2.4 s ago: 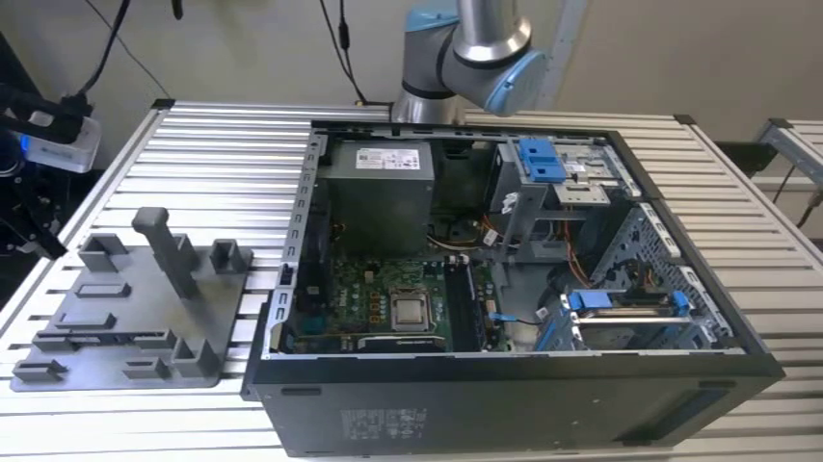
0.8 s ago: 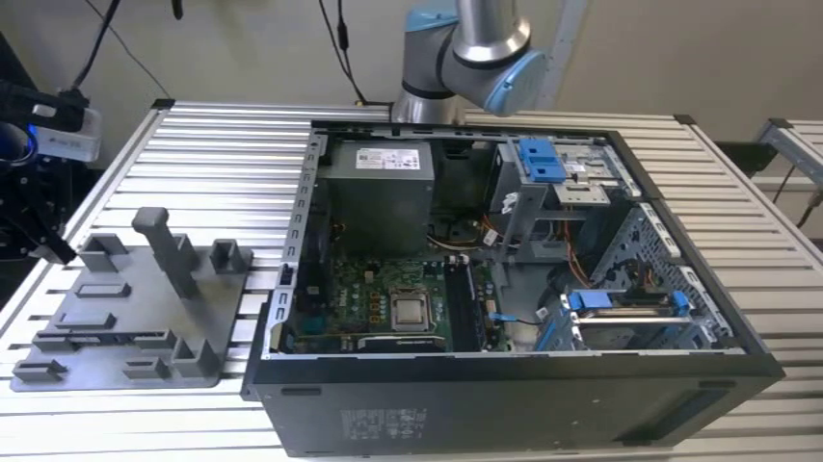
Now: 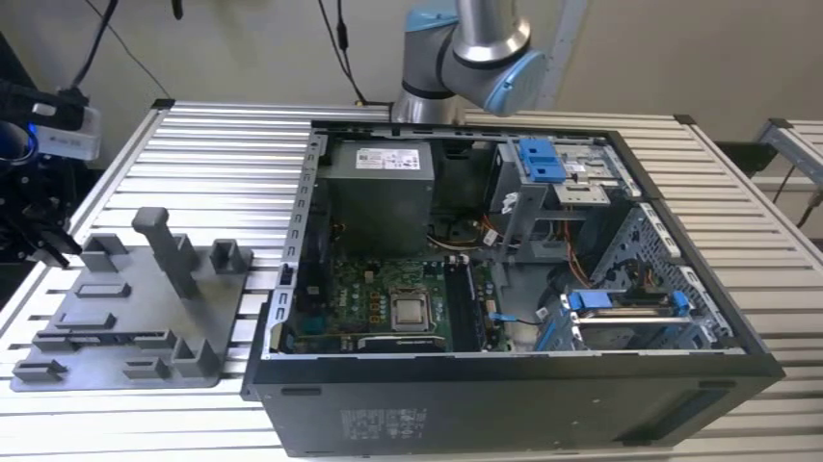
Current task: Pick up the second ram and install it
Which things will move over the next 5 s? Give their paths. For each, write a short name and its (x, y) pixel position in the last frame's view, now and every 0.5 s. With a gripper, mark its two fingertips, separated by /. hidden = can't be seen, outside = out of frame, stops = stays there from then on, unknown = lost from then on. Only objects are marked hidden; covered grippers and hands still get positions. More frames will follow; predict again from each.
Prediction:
gripper: (72, 257)/(63, 268) (75, 253)/(62, 270) (76, 257)/(63, 274) (78, 262)/(66, 280) (79, 266)/(68, 283) (81, 269)/(70, 286) (82, 269)/(71, 287) (83, 271)/(72, 288) (87, 276)/(76, 293) (87, 281)/(76, 298) (87, 284)/(77, 301)

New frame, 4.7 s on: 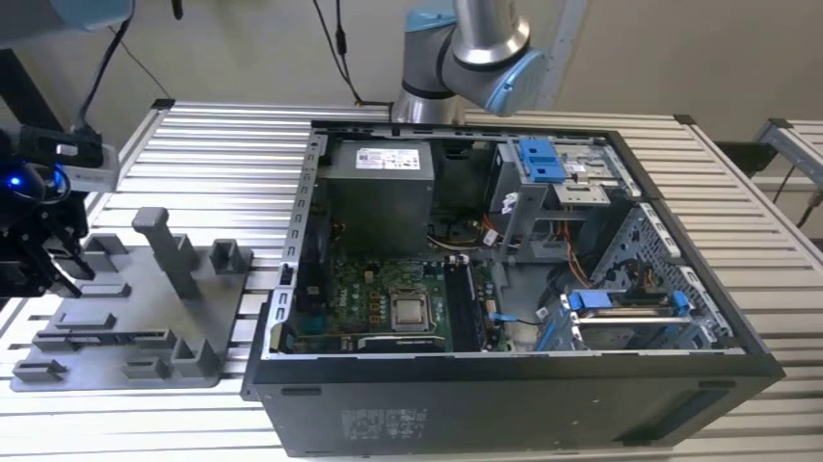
gripper: (86, 282)/(76, 300) (88, 285)/(78, 302) (89, 287)/(80, 304) (90, 287)/(81, 304) (94, 292)/(85, 309) (97, 297)/(89, 314) (99, 300)/(91, 317) (100, 306)/(92, 323) (101, 312)/(94, 329) (103, 316)/(96, 333) (106, 319)/(99, 336)

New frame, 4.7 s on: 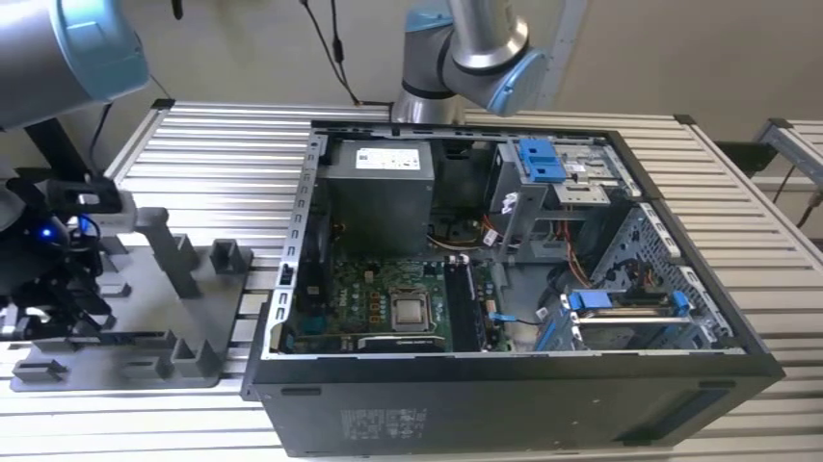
gripper: (104, 317)/(97, 335) (108, 320)/(100, 337) (108, 323)/(102, 340) (109, 326)/(103, 344) (111, 329)/(105, 346) (113, 331)/(107, 348) (114, 333)/(108, 350) (114, 333)/(108, 350) (112, 339)/(111, 344) stops

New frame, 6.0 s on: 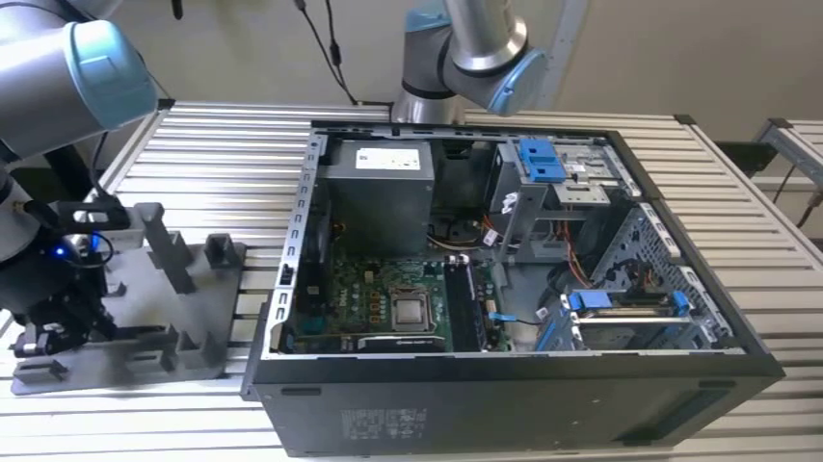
RAM stick: (104, 335) (103, 333) (102, 330) (100, 328) (99, 326) (96, 322) (94, 317) (91, 313) (88, 308) (86, 305) (84, 301)
gripper: (110, 337)/(109, 341) (108, 335)/(107, 339) (107, 335)/(106, 338) (106, 333)/(104, 336) (101, 329)/(100, 332) (97, 324)/(96, 327) (93, 320)/(92, 323) (90, 315)/(88, 319) (87, 312)/(86, 315) (85, 309)/(83, 312) (83, 306)/(81, 310)

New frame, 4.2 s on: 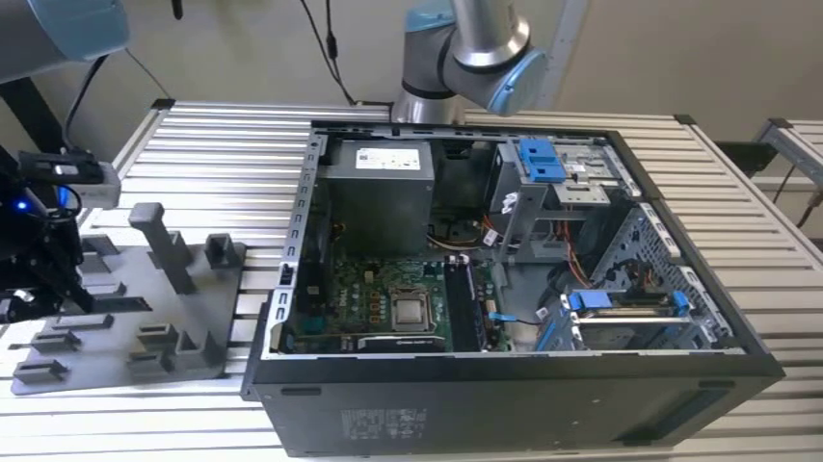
RAM stick: (87, 307) (85, 303) (83, 300) (80, 295) (77, 291) (74, 286) (71, 282) (69, 279) (67, 275) (66, 272) (64, 269)
gripper: (86, 311)/(84, 314) (84, 308)/(83, 312) (81, 305)/(79, 308) (77, 300)/(75, 303) (72, 295)/(70, 298) (68, 290)/(66, 293) (65, 286)/(63, 290) (62, 283)/(60, 287) (59, 281)/(58, 284) (56, 277)/(54, 281) (54, 274)/(52, 278)

